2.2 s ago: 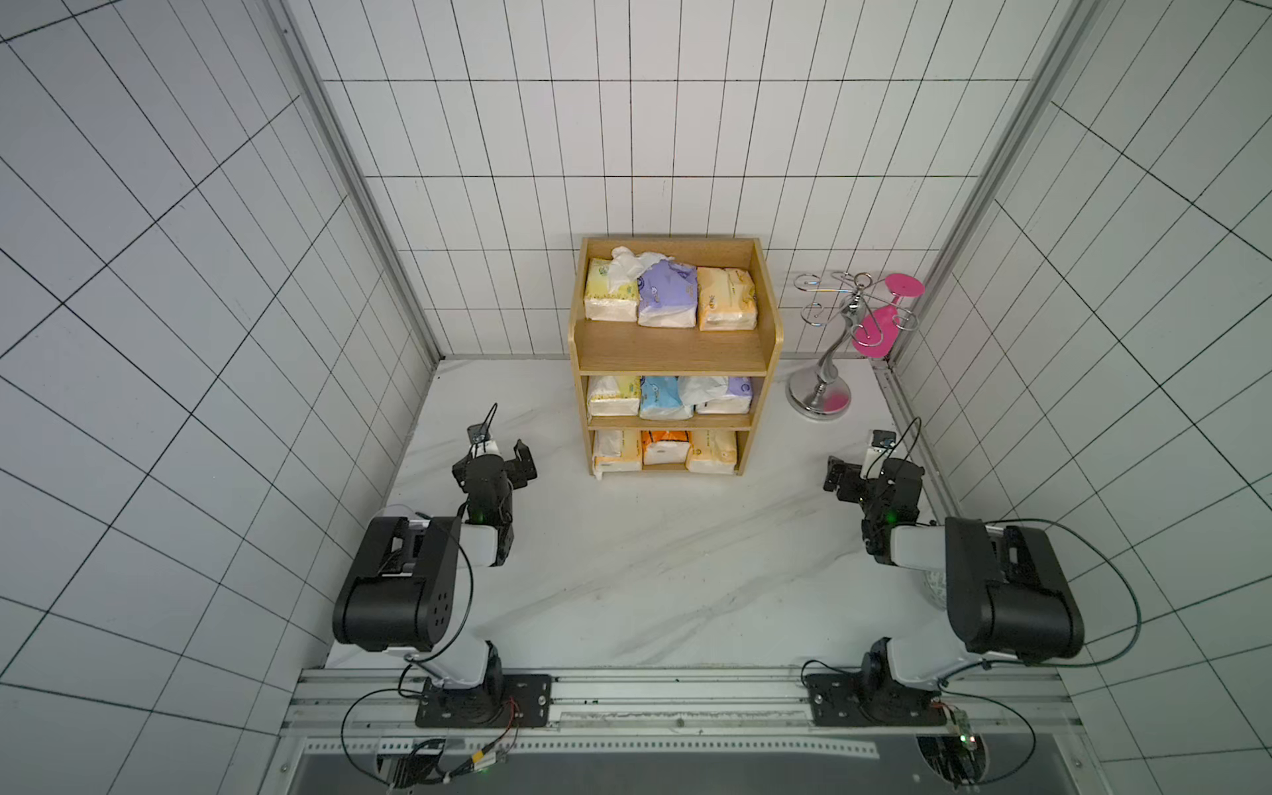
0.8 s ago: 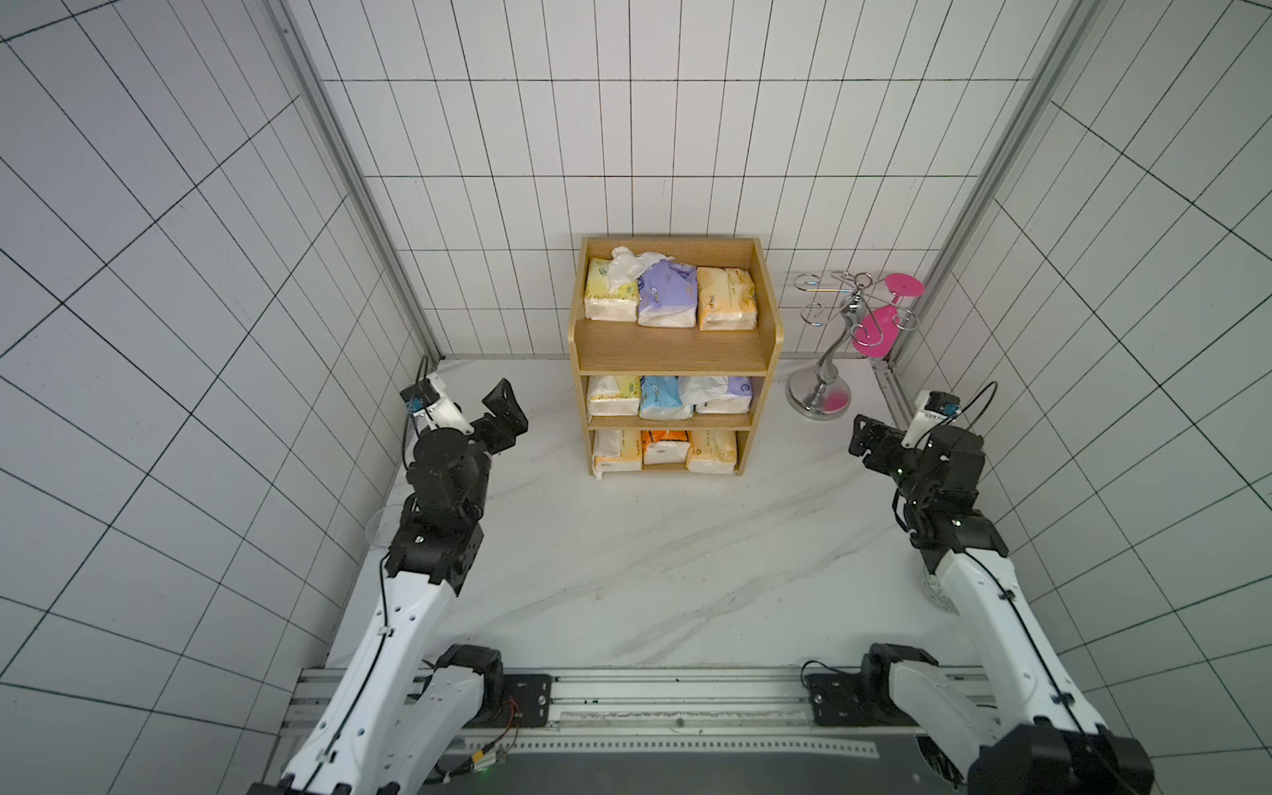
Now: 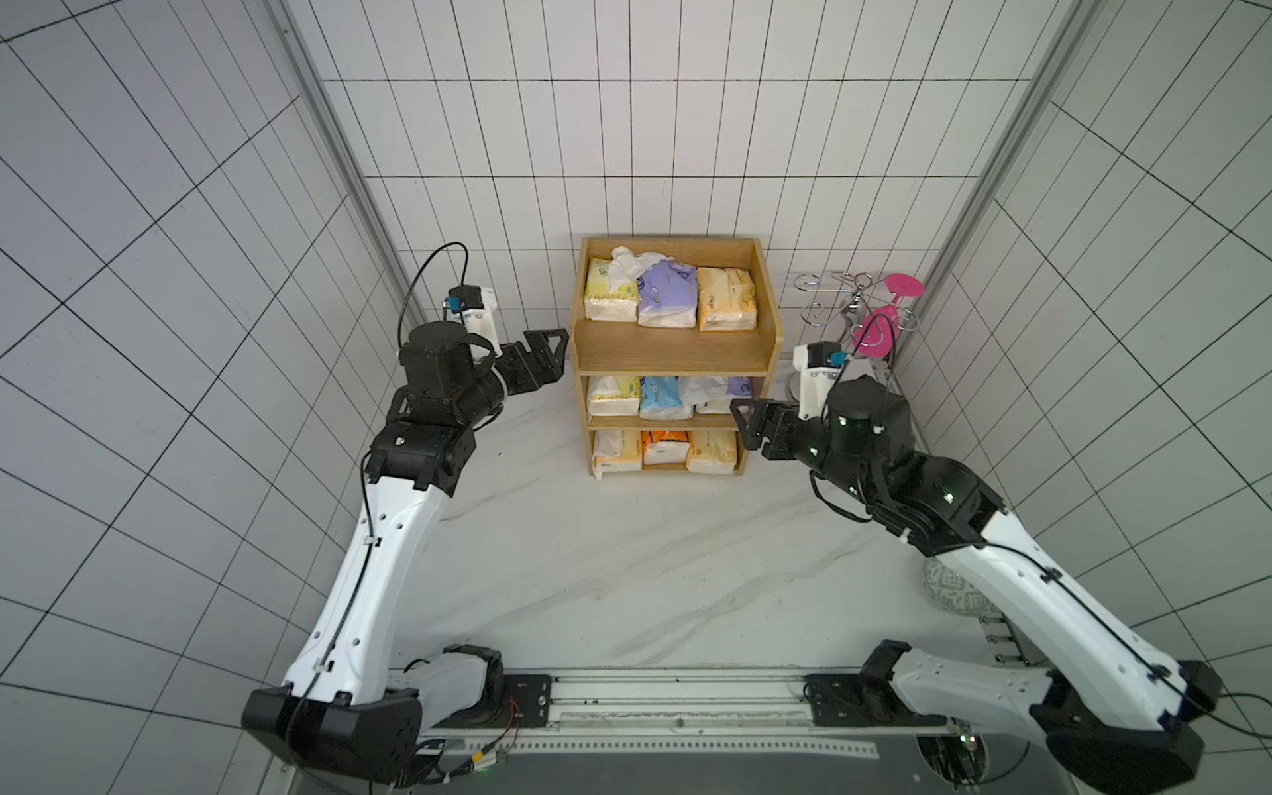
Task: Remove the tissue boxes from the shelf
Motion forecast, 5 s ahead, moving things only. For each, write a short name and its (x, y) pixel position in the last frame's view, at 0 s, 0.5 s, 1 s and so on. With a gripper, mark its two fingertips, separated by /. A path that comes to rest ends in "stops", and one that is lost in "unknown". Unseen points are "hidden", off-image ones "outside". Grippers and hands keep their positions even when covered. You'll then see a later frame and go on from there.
orange tissue pack: (727, 298) (727, 298) (725, 295) (721, 292) (719, 290) (719, 289) (726, 288) (738, 317) (686, 453) (666, 535) (664, 560)
robot's left gripper: (520, 346)/(566, 334) (537, 325)/(578, 310) (550, 346)/(588, 332) (557, 349)/(593, 339) (566, 353)/(600, 346) (569, 360)/(603, 354) (567, 360)/(601, 354) (576, 373)/(614, 370) (532, 459)/(573, 455) (531, 523)/(563, 508) (542, 543)/(575, 525)
robot's right gripper: (734, 403)/(774, 406) (726, 315)/(770, 328) (715, 293)/(754, 311) (707, 292)/(746, 310) (707, 307)/(746, 324) (714, 299)/(739, 311) (729, 311)/(731, 311) (759, 336)/(761, 336) (721, 461)/(723, 460) (684, 571)/(707, 558) (697, 562)/(719, 553)

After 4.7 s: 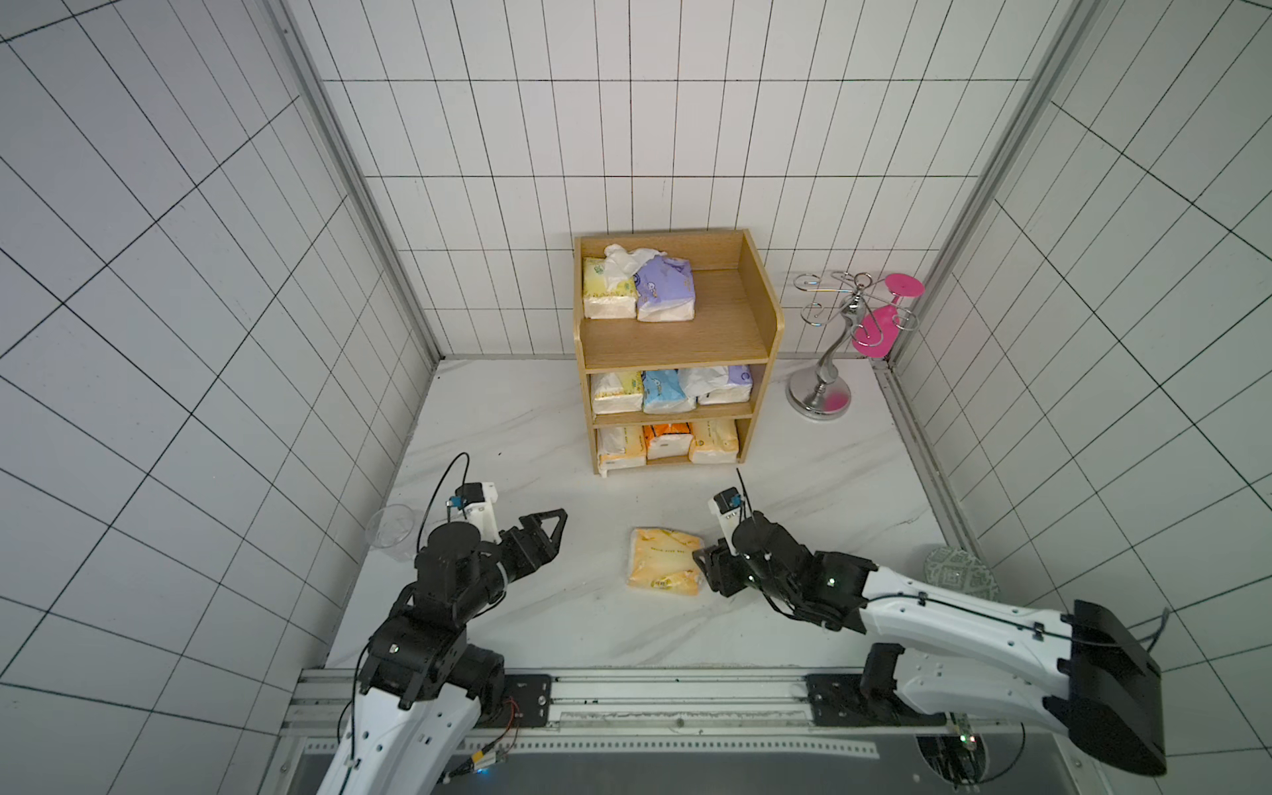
orange tissue pack: (664, 560) (664, 560) (626, 558) stops
purple tissue pack: (666, 288) (666, 288) (666, 288) (666, 288) (666, 288) (666, 288) (666, 288) (666, 288) (666, 288) (667, 288) (688, 322)
robot's left gripper: (533, 531)/(565, 513) (545, 543)/(578, 526) (549, 546)/(584, 528) (574, 552)/(615, 539) (555, 516)/(601, 502) (535, 429)/(581, 413) (568, 427)/(610, 414) (579, 437)/(619, 426) (582, 442)/(623, 431) (581, 448)/(621, 438) (569, 457)/(609, 447)
robot's right gripper: (695, 555)/(720, 544) (681, 590)/(701, 581) (669, 544)/(691, 537) (665, 565)/(683, 559) (672, 547)/(690, 541) (720, 367)/(749, 364) (706, 317)/(737, 321) (696, 304)/(726, 310) (678, 296)/(707, 302) (683, 297)/(689, 298) (720, 308)/(724, 308)

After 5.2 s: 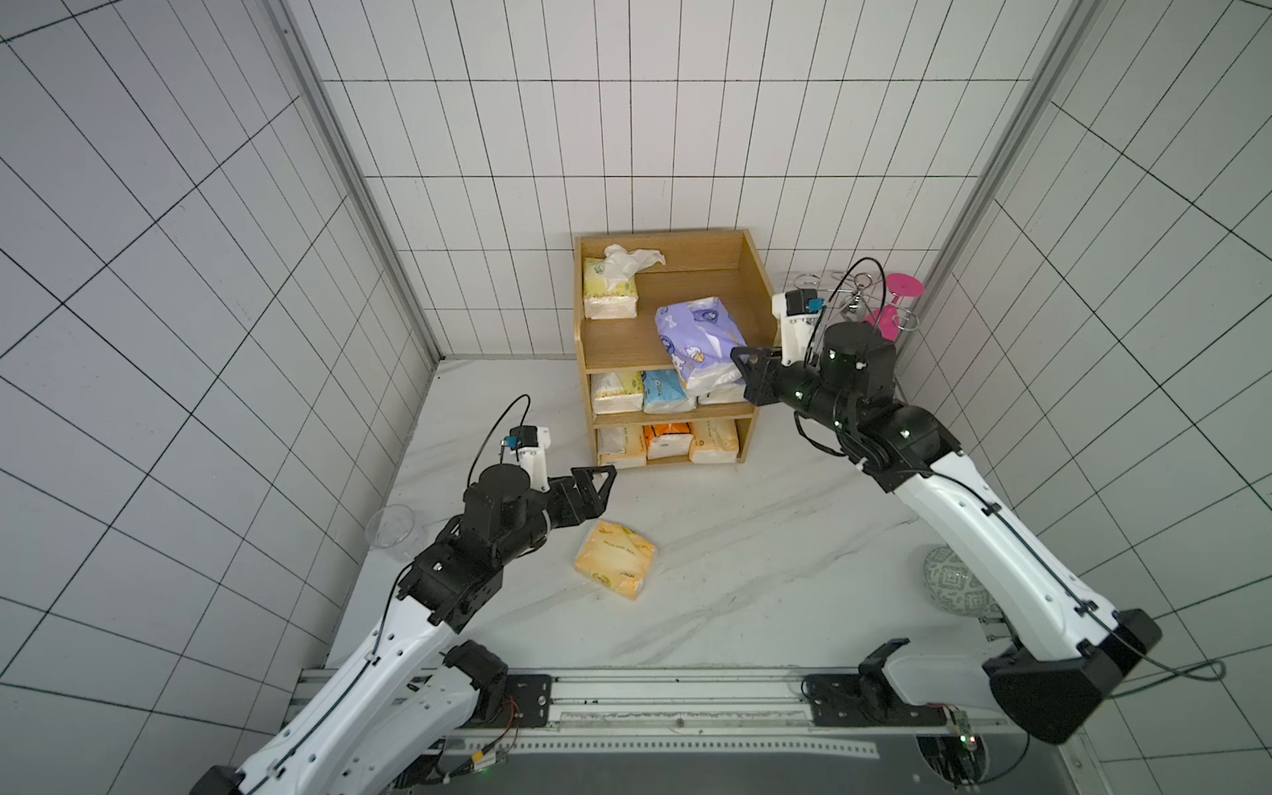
orange tissue pack: (616, 558) (616, 558) (616, 558) (616, 558) (609, 556) (592, 552) (599, 546) (612, 537) (614, 531) (603, 534) (588, 539)
purple tissue pack: (702, 344) (705, 496) (700, 541) (692, 545) (678, 546) (660, 545) (664, 545) (674, 546) (676, 543) (670, 549) (662, 556)
robot's left gripper: (574, 479)/(614, 470) (563, 556)/(605, 541) (565, 577)/(605, 558) (572, 580)/(610, 559) (567, 575)/(606, 554) (551, 567)/(590, 545) (551, 549)/(591, 528) (574, 513)/(614, 495) (546, 520)/(587, 502) (559, 555)/(595, 535) (553, 547)/(591, 528)
robot's right gripper: (731, 353)/(734, 353) (734, 511)/(737, 509) (714, 542)/(737, 534) (717, 538)/(740, 533) (682, 558)/(700, 552) (669, 563)/(686, 557) (710, 546)/(729, 542) (704, 551)/(724, 548) (687, 520)/(705, 515) (659, 513)/(675, 508) (673, 508)/(695, 502)

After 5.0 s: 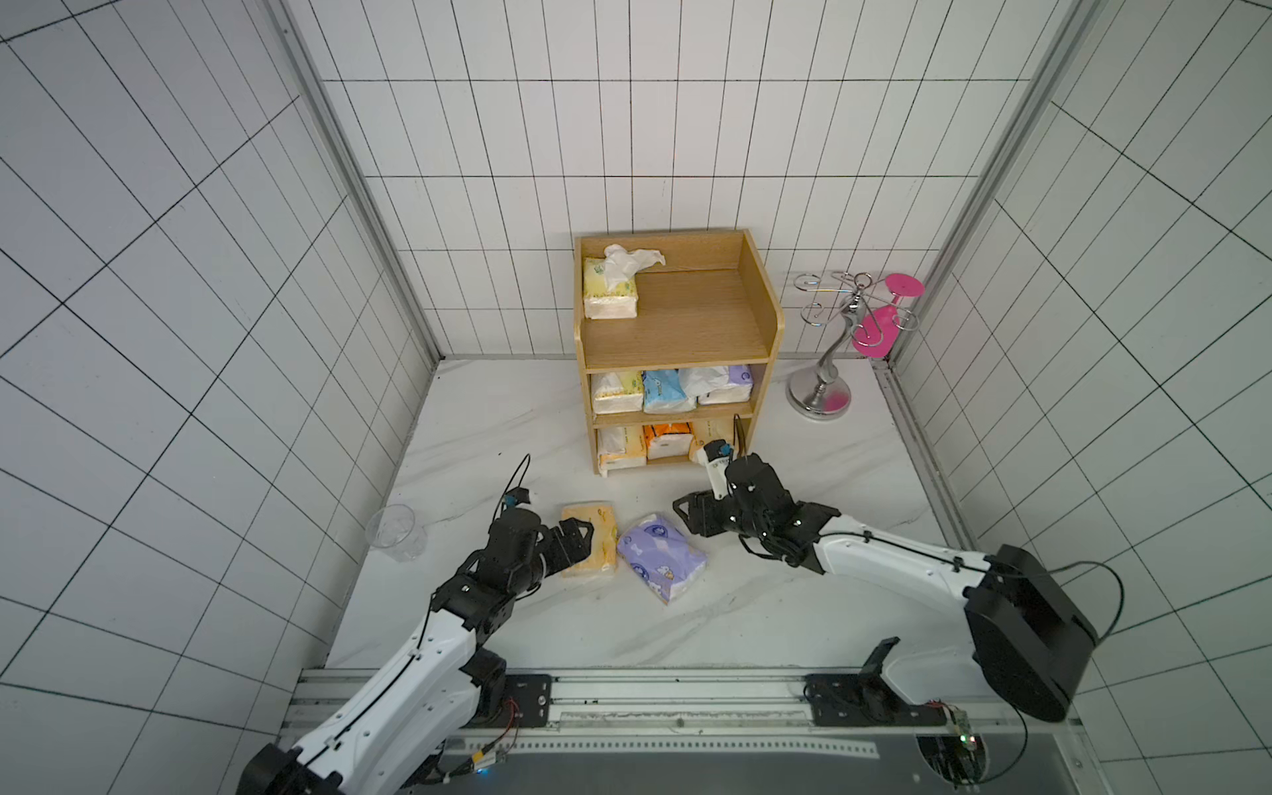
yellow pack with protruding tissue: (610, 286) (610, 286) (610, 286) (610, 286) (610, 286) (611, 287) (612, 289) (621, 294) (669, 346) (708, 458) (723, 542)
robot's left gripper: (553, 547)/(591, 528) (552, 546)/(591, 528) (549, 468)/(590, 451) (559, 417)/(601, 402) (568, 434)/(609, 420) (577, 453)/(616, 441) (577, 459)/(614, 447) (575, 460)/(613, 448) (563, 464)/(600, 450) (565, 475)/(601, 462) (570, 502)/(608, 489)
robot's right gripper: (673, 508)/(695, 502) (674, 570)/(694, 563) (705, 488)/(733, 482) (669, 325)/(697, 325) (642, 317)/(668, 317) (627, 302)/(651, 301) (621, 297)/(636, 296) (632, 305)/(634, 304) (690, 346)/(693, 345) (733, 479)/(735, 477) (745, 570)/(748, 569)

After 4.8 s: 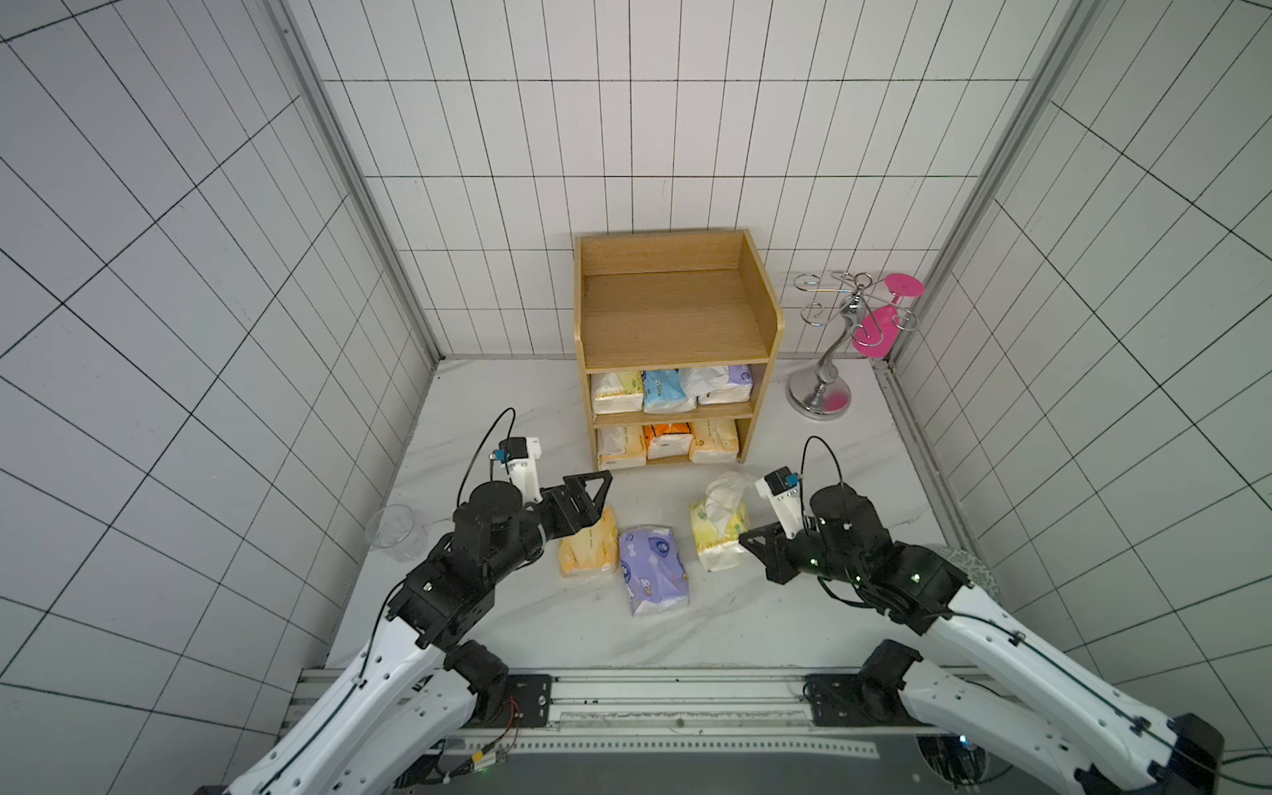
yellow pack with protruding tissue: (719, 531) (729, 558) (729, 558) (712, 556) (690, 553) stops
robot's left gripper: (571, 487)/(608, 475) (562, 521)/(601, 507) (550, 543)/(590, 525) (548, 545)/(588, 526) (540, 543)/(580, 523) (540, 502)/(581, 483) (554, 478)/(593, 460) (544, 473)/(580, 454) (544, 482)/(580, 463) stops
robot's right gripper: (739, 541)/(741, 540) (744, 577)/(768, 573) (742, 567)/(765, 569) (715, 569)/(729, 569) (692, 560)/(710, 558) (727, 509)/(752, 508) (685, 416)/(701, 423) (647, 402)/(663, 410) (631, 395)/(648, 403) (628, 397)/(643, 402) (659, 412)/(660, 412)

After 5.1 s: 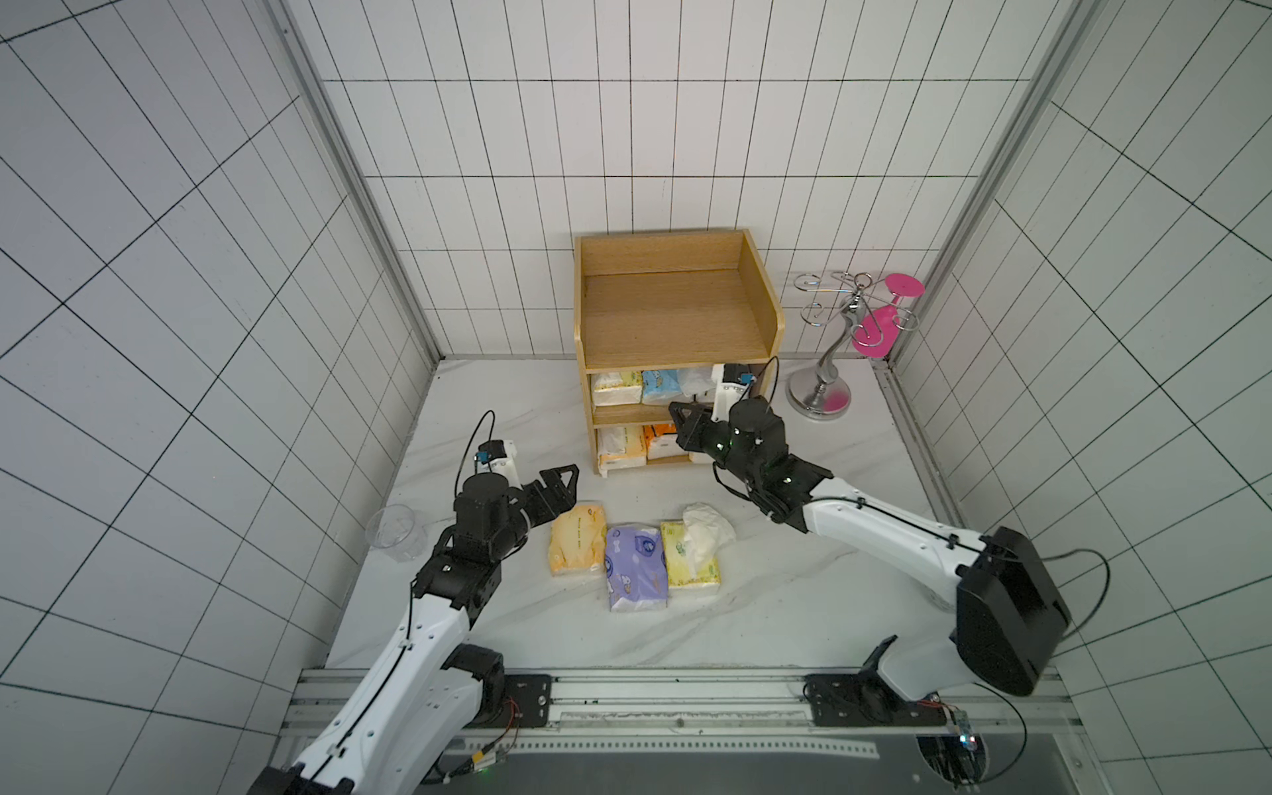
blue tissue pack: (664, 380) (664, 380) (664, 380) (663, 377) (664, 381) (669, 390) stops
robot's left gripper: (538, 485)/(576, 468) (557, 426)/(592, 411) (568, 425)/(602, 411) (572, 424)/(606, 411) (576, 425)/(609, 412) (575, 428)/(610, 415) (569, 427)/(604, 413) stops
robot's right gripper: (672, 404)/(677, 405) (704, 392)/(724, 401) (690, 396)/(712, 407) (679, 384)/(702, 395) (683, 390)/(691, 393) (693, 401)/(694, 401) (691, 409)/(717, 412) (681, 423)/(702, 425) (691, 420)/(693, 419) (692, 436)/(699, 436) (671, 428)/(690, 428)

